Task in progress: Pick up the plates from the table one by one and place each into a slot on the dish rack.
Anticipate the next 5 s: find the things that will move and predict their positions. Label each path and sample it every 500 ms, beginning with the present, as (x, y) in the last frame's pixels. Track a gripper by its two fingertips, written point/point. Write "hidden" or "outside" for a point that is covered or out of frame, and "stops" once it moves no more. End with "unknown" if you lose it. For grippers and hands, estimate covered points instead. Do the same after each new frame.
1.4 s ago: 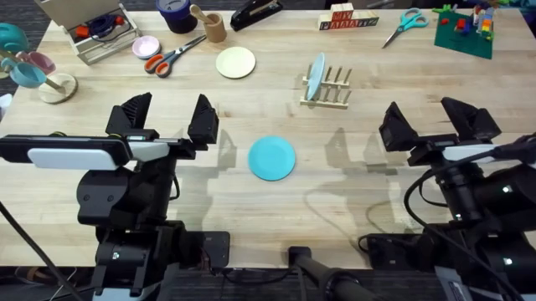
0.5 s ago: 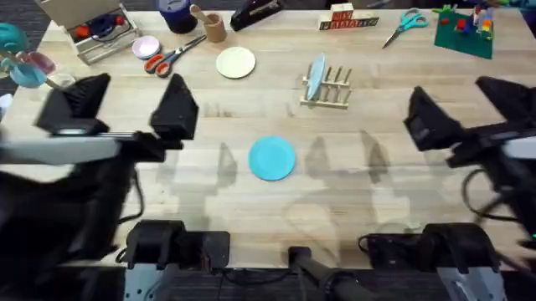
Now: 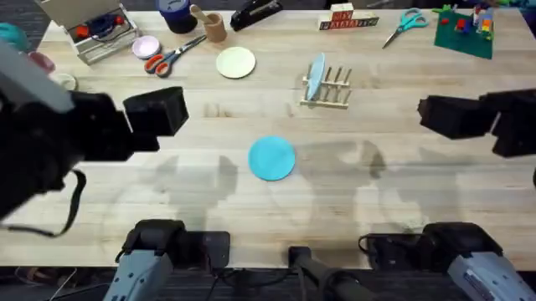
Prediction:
robot's left gripper: (101, 93)/(167, 90) (139, 94)/(193, 92) (208, 106)/(208, 106) (249, 127)/(250, 127) (255, 146)/(255, 146) (256, 154)/(256, 154) stops
robot's right gripper: (427, 102)/(482, 98) (406, 104)/(454, 102) (405, 105)/(452, 103) (405, 105)/(452, 103) (405, 105)/(452, 103) (405, 105)/(452, 103) (405, 105)/(452, 103) (351, 118)/(385, 120) (300, 134)/(330, 134) (277, 149)/(304, 149) (266, 150)/(284, 150)

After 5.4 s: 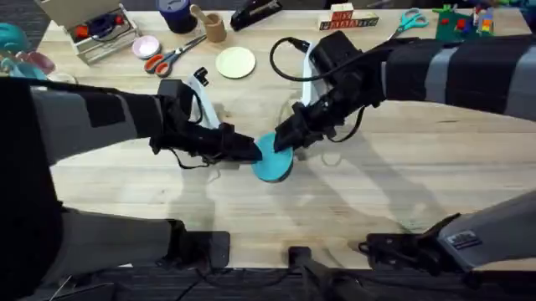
teal plate: (271, 156) (278, 152) (319, 135) (340, 109) (360, 82) (377, 60) (373, 57) (355, 55) (341, 60) (334, 67) (328, 72)
robot's left gripper: (259, 155)/(259, 155) (260, 151)/(260, 151) (235, 115)/(235, 115) (187, 88)/(220, 88) (177, 88)/(221, 89) stops
robot's right gripper: (279, 150)/(279, 150) (285, 146)/(285, 146) (328, 129)/(328, 129) (382, 90)/(382, 90) (389, 54)/(389, 54) (388, 46)/(388, 46) (387, 40)/(387, 40) (365, 43)/(365, 43) (351, 48)/(351, 48) (342, 52)/(342, 52) (335, 63)/(336, 63)

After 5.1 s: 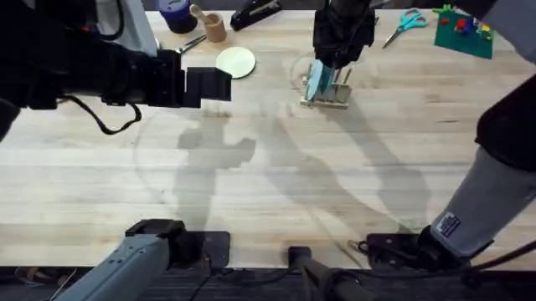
robot's left gripper: (176, 90)/(221, 90) (176, 90)/(221, 90) (176, 90)/(221, 90) (176, 90)/(221, 90) (176, 90)/(221, 90) (177, 83)/(222, 84) (178, 74)/(223, 74) (200, 38)/(200, 38) outside (205, 17)/(205, 17) (220, 44)/(220, 44)
robot's right gripper: (335, 63)/(335, 63) (335, 63)/(335, 63) (332, 63)/(339, 63) (334, 51)/(355, 51) (342, 38)/(385, 38) (387, 5)/(440, 14) (388, 37)/(430, 53) (381, 46)/(418, 63) (377, 40)/(420, 59) stops

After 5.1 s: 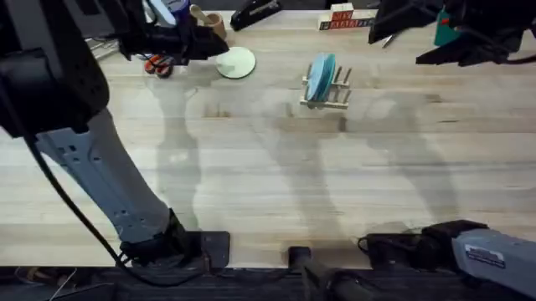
robot's left gripper: (226, 46)/(226, 46) (234, 58)/(234, 58) (229, 60)/(229, 60) (231, 65)/(231, 65) stops
robot's right gripper: (376, 38)/(420, 57) (376, 38)/(420, 57) (376, 38)/(420, 57) (376, 38)/(420, 57) (372, 35)/(415, 55) (321, 15)/(359, 31) (282, 20)/(316, 34) (247, 20)/(280, 31) (230, 35)/(260, 42) (228, 49)/(256, 55) (224, 48)/(252, 56)

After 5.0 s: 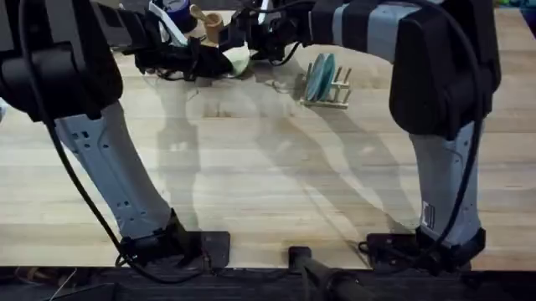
pale yellow plate: (233, 57) (230, 56) (230, 43) (230, 30) (246, 18) (288, 7) (329, 15) (370, 24) (402, 30) (399, 29) (388, 18)
robot's left gripper: (231, 65)/(231, 65) (230, 65)/(230, 65) (230, 64)/(230, 64) (226, 58)/(226, 58) (207, 28)/(207, 28) (183, 15)/(183, 15) (192, 17)/(192, 17) (232, 30)/(232, 30) (222, 8)/(252, 51) (221, 3)/(253, 51) (221, 3)/(253, 51)
robot's right gripper: (224, 48)/(252, 56) (236, 50)/(243, 52) (241, 50)/(241, 50) (239, 41)/(239, 41) outside outside outside (421, 8)/(421, 8) (427, 11)/(427, 11) (424, 10)/(424, 10) outside

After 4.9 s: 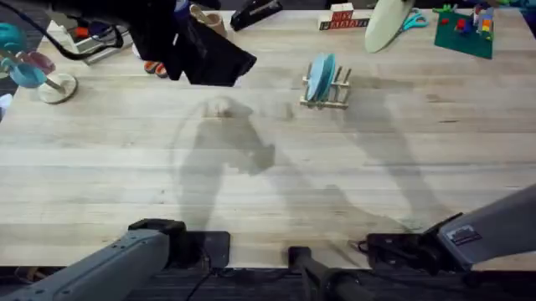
pale yellow plate: (389, 17) (383, 23) (377, 51) (362, 61) (352, 60) (347, 66) (342, 73) (339, 77) stops
robot's right gripper: outside (404, 0)/(404, 0) (397, 24)/(398, 24) (374, 43)/(374, 43) (367, 40)/(367, 40) (359, 49)/(359, 49) (352, 59)/(352, 59) (352, 59)/(353, 59) (351, 59)/(354, 59) (351, 59)/(364, 59) (357, 32)/(415, 31)

